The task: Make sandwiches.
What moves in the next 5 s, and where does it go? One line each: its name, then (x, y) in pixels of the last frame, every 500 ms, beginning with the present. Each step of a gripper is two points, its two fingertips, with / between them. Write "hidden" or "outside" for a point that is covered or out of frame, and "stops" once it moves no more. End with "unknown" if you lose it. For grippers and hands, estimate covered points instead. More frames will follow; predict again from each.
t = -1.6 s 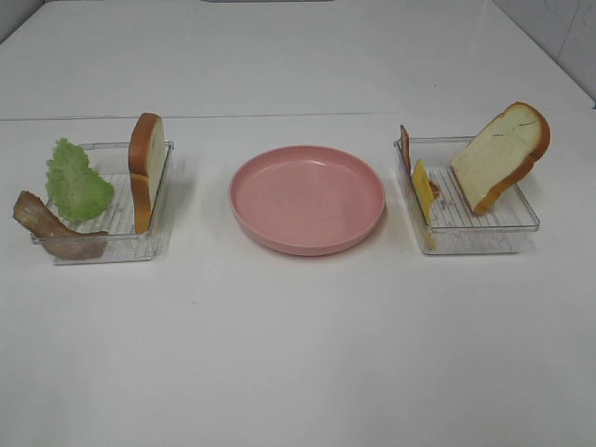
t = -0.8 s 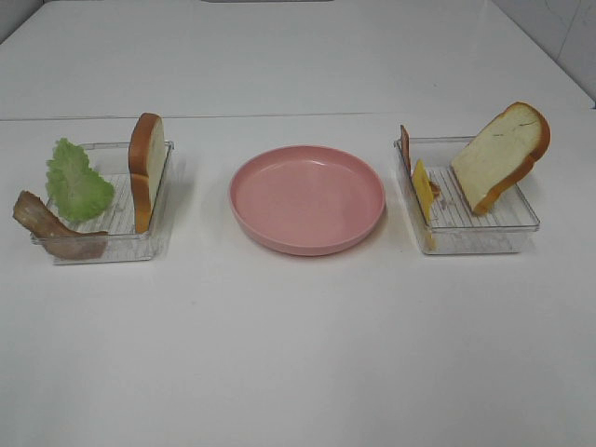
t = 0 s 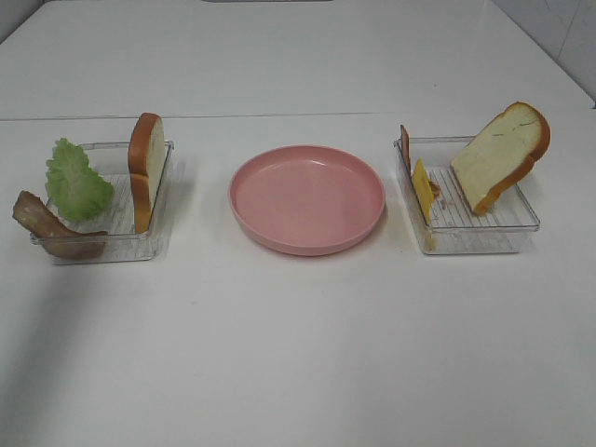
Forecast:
white bread slice: (146, 172) (146, 172) (146, 172) (143, 176) (135, 166) (177, 146) (253, 131) (308, 167) (325, 184) (313, 189) (307, 198)
left gripper: outside outside (111, 168)/(191, 175) (122, 165)/(171, 173) (126, 147)/(148, 155) (167, 129)/(188, 134) (241, 115)/(260, 117) (297, 153)/(313, 154) (300, 175)/(336, 171) (255, 169)/(324, 160) (183, 93)/(261, 91)

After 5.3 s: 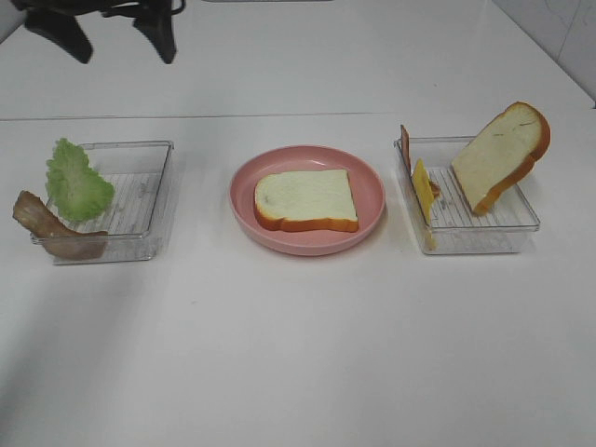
green lettuce leaf: (77, 183) (77, 183) (77, 183) (77, 183) (78, 183) (72, 147) (141, 114) (262, 100) (317, 122) (315, 150) (313, 178)
left gripper: (85, 62)/(169, 63) (0, 102)/(83, 103) (21, 167)/(101, 167) (44, 169)/(82, 171) (58, 170)/(71, 173) (56, 134)/(64, 136) (125, 103)/(132, 104) (244, 91)/(251, 91) (298, 114)/(306, 115) (296, 142)/(303, 143) (293, 170)/(300, 171)

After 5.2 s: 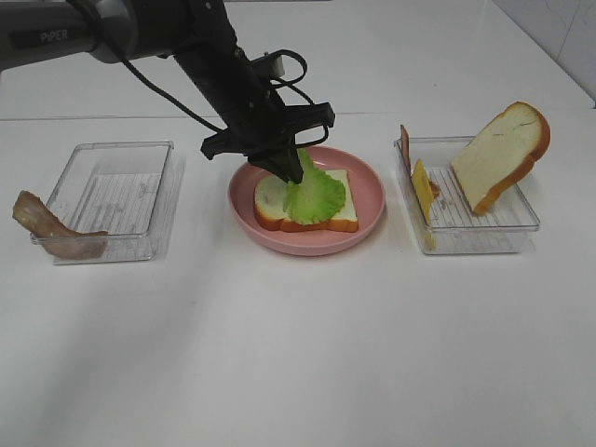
green lettuce leaf: (312, 189) (302, 195) stops
brown bacon strip: (56, 231) (56, 231) (56, 231) (56, 231) (56, 231) (56, 231) (56, 231) (58, 232) (64, 209) (78, 101) (233, 75)
left gripper: (292, 182)/(299, 183) (240, 168)/(303, 168) (178, 100)/(259, 110) (118, 123)/(198, 135) (59, 172)/(137, 182) (0, 222)/(75, 229) (11, 223)/(59, 227) (37, 220)/(47, 223) (39, 194)/(46, 196) (55, 86)/(63, 88) (214, 64)/(222, 65)

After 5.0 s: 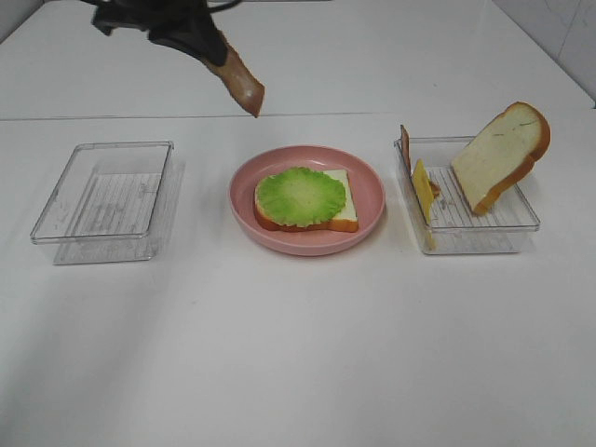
brown bacon strip: (233, 75) (335, 131) (343, 152) (335, 159) (318, 166) (300, 172) (291, 179) (286, 185) stops
left gripper: (214, 64)/(222, 65) (322, 124)/(330, 125) (331, 147)/(339, 148) (319, 154)/(328, 155) (301, 160)/(313, 161) (283, 165)/(298, 166) (200, 126)/(240, 130) (73, 57)/(152, 65) (10, 87)/(33, 92) outside outside

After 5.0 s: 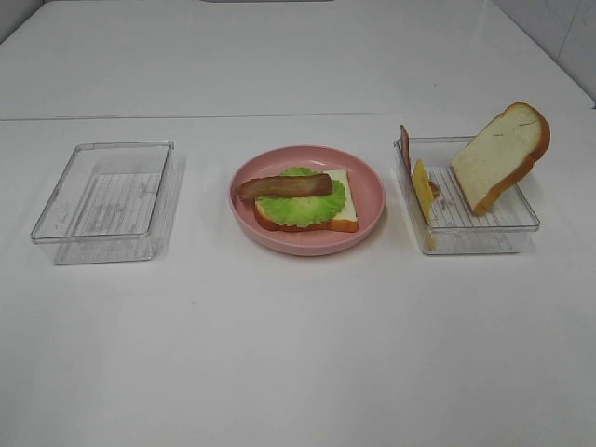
right gripper: outside outside outside outside (550, 104)/(594, 108) (423, 90)/(500, 92) (368, 117)/(434, 118) (369, 137)/(425, 136) (375, 143)/(421, 142) (382, 145)/(421, 143) (392, 149)/(415, 147)

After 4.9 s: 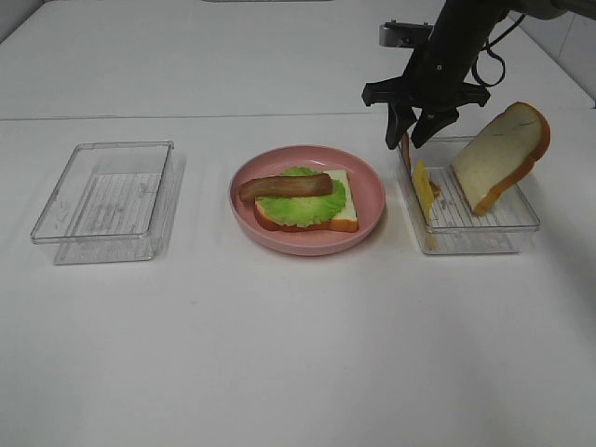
pinkish bacon strip: (413, 168) (415, 168) (406, 122) (331, 103) (243, 166) (290, 179) (296, 174) (306, 190) stops
right gripper: (390, 149)/(416, 147) (398, 148)/(410, 148) (400, 99)/(405, 100) (331, 75)/(337, 75) (243, 132)/(250, 132) (302, 149)/(307, 149) (305, 147)/(311, 146) (281, 157)/(351, 141) (320, 101)/(399, 92) (398, 171)/(481, 166) (391, 199)/(463, 196)

